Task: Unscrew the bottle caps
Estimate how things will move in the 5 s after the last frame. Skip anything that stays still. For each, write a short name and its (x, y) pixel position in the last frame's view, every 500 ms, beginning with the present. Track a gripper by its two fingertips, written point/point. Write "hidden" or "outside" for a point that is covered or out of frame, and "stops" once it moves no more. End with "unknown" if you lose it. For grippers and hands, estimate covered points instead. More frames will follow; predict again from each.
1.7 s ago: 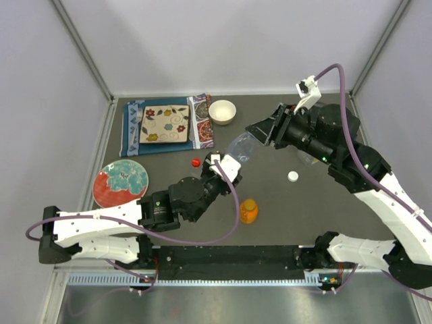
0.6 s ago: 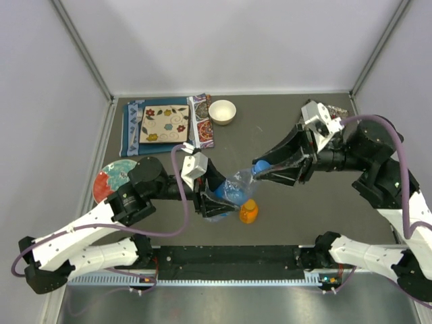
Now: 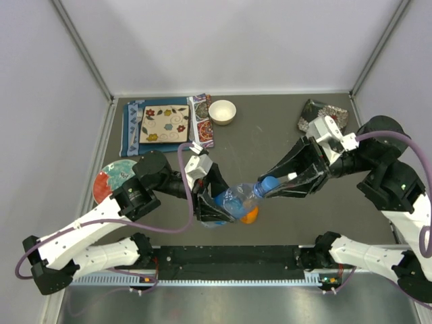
clear bottle with blue label: (235, 202) (216, 192) (201, 185) (199, 187) (200, 188) (200, 188) (206, 186) (213, 183) (219, 182) (222, 181) (231, 167)
blue bottle cap: (270, 184) hidden hidden hidden hidden hidden hidden (271, 171) (271, 171) (271, 171) hidden
robot's left gripper: (241, 203)/(236, 218) (234, 189)/(233, 204) (208, 182)/(211, 197) (205, 185)/(209, 199) (206, 186)/(210, 200) (206, 186)/(211, 200) (209, 185)/(213, 199) (219, 183)/(224, 195) (226, 180)/(230, 192) (229, 182)/(233, 194) (225, 175)/(234, 198)
robot's right gripper: (263, 191)/(259, 181) (275, 125)/(281, 119) (269, 155)/(276, 154) (268, 168)/(274, 167) (268, 172)/(274, 171) (264, 171)/(275, 171) (260, 149)/(276, 150) (265, 120)/(278, 117) (235, 163)/(244, 150) (235, 163)/(241, 155) (237, 160)/(241, 155)

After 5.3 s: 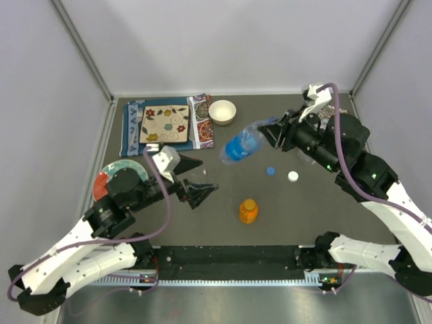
clear bottle with blue label: (245, 142) (271, 131) (277, 135) stops
small orange bottle: (248, 212) (248, 212) (248, 212) (248, 212) (248, 212) (248, 212) (248, 212) (248, 212) (248, 212) (248, 196) (244, 172)
robot's left gripper: (203, 162)/(218, 184) (182, 162)/(200, 183) (182, 167)/(199, 187) (187, 167)/(205, 187) (189, 167)/(206, 187) (190, 167)/(207, 188) (188, 163)/(208, 178) (185, 163)/(207, 172) (184, 166)/(206, 175) (188, 167)/(209, 178) (207, 168)/(222, 186)
robot's right gripper: (259, 126)/(267, 123) (283, 114)/(292, 115) (281, 121)/(288, 121) (277, 121)/(290, 122) (275, 123)/(289, 123) (273, 121)/(293, 122) (260, 148)/(280, 142) (237, 204)/(254, 193) (240, 208)/(252, 201) (245, 195)/(254, 190) (244, 166)/(251, 163)

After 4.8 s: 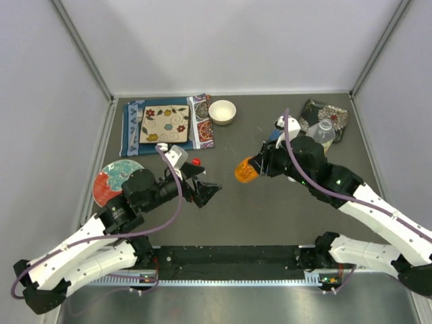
small orange bottle: (248, 170) (238, 174) (228, 178) (228, 177) (223, 159) (226, 162) (222, 160) (220, 162) (227, 182) (233, 200) (233, 197)
orange bottle cap: hidden hidden (240, 167) (241, 165) (233, 144) (235, 148) (231, 146) (230, 146) (237, 168) (244, 187) (245, 185)
robot's left gripper: (205, 168)/(221, 185) (216, 168)/(226, 191) (227, 173)/(236, 194) (231, 177)/(236, 194) (222, 159)/(234, 173) (223, 158)/(237, 173) (218, 156)/(234, 170) (217, 158)/(232, 172) (234, 182)/(238, 200) (243, 206)/(235, 224) (241, 206)/(236, 223)
robot's right gripper: (250, 161)/(259, 158) (235, 168)/(240, 164) (233, 169)/(236, 163) (232, 168)/(236, 161) (235, 150)/(246, 144) (229, 139)/(239, 137) (228, 141)/(237, 139) (228, 143)/(233, 142) (234, 168)/(235, 160) (246, 195)/(241, 182) (246, 194)/(242, 182)

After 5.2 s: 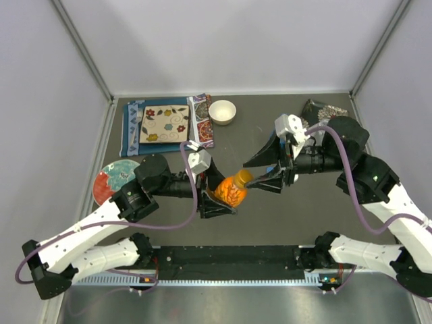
small orange bottle: (232, 190) (230, 176) (232, 163) (228, 156) (226, 154) (225, 153) (225, 153) (226, 155) (227, 158) (227, 177) (228, 199)
orange bottle cap: (244, 177) (241, 163) (242, 151) (236, 143) (232, 140) (231, 138) (231, 138) (232, 140) (234, 143) (240, 164) (247, 191)
robot's left gripper: (238, 192)/(237, 211) (234, 179)/(238, 198) (228, 161)/(242, 177) (219, 150)/(236, 163) (217, 149)/(235, 163) (216, 150)/(234, 163) (216, 150)/(234, 163) (217, 151)/(235, 164) (221, 154)/(237, 168) (237, 179)/(237, 200) (239, 201)/(228, 220)
robot's right gripper: (245, 182)/(244, 165) (244, 158)/(253, 135) (231, 132)/(249, 125) (225, 139)/(243, 135) (225, 142)/(237, 140) (224, 142)/(239, 139) (224, 140)/(239, 138) (228, 138)/(239, 135) (231, 142)/(238, 139) (236, 171)/(236, 160) (247, 199)/(241, 186)

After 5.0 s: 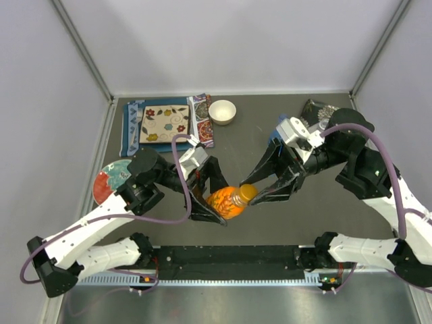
small orange bottle: (228, 201) (226, 189) (208, 179) (194, 178) (195, 178) (201, 176) (211, 172) (213, 173) (213, 173) (235, 161) (252, 154)
orange bottle cap: (248, 193) (260, 186) (259, 155) hidden hidden (254, 194) stops
robot's left gripper: (238, 202)/(227, 221) (237, 192)/(230, 210) (208, 175)/(214, 194) (197, 174)/(205, 193) (197, 175)/(206, 193) (202, 174)/(211, 191) (212, 171)/(221, 187) (218, 173)/(225, 189) (217, 172)/(224, 188) (187, 156)/(206, 176) (178, 166)/(196, 185)
robot's right gripper: (248, 201)/(241, 188) (259, 184)/(256, 170) (258, 167)/(267, 164) (251, 191)/(259, 189) (248, 192)/(258, 191) (239, 148)/(256, 146) (232, 155)/(245, 140) (217, 171)/(227, 159) (218, 163)/(222, 158) (245, 135)/(255, 132) (247, 145)/(256, 143)

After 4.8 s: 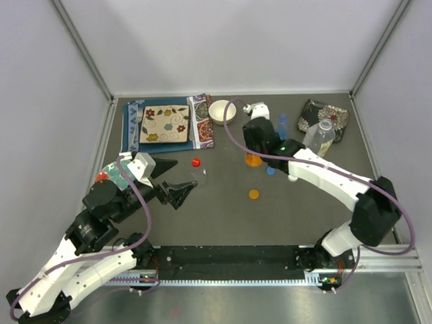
small orange bottle: (254, 155) (247, 154) (245, 153) (246, 156) (246, 157) (246, 157) hidden (246, 157) stops
small clear bottle with red cap: (198, 173) (198, 173) (198, 173) (198, 173) (198, 173) (198, 173) (198, 173) (198, 173) (201, 171) (218, 161) (243, 163)
robot's left gripper: (178, 161)/(197, 181) (178, 171)/(196, 189) (184, 172)/(201, 190) (188, 172)/(205, 189) (189, 171)/(206, 188) (185, 168)/(204, 184) (141, 172)/(166, 167) (134, 178)/(158, 172) (135, 179)/(160, 174) (165, 171)/(189, 174) (217, 163)/(225, 186)
robot's right gripper: (250, 142)/(259, 140) (244, 143)/(252, 141) (241, 143)/(250, 141) (241, 150)/(254, 148) (240, 151)/(256, 148) (228, 135)/(249, 131) (190, 164)/(206, 152) (187, 167)/(202, 157) (193, 164)/(198, 160) (220, 146)/(227, 142) (252, 155)/(258, 152)

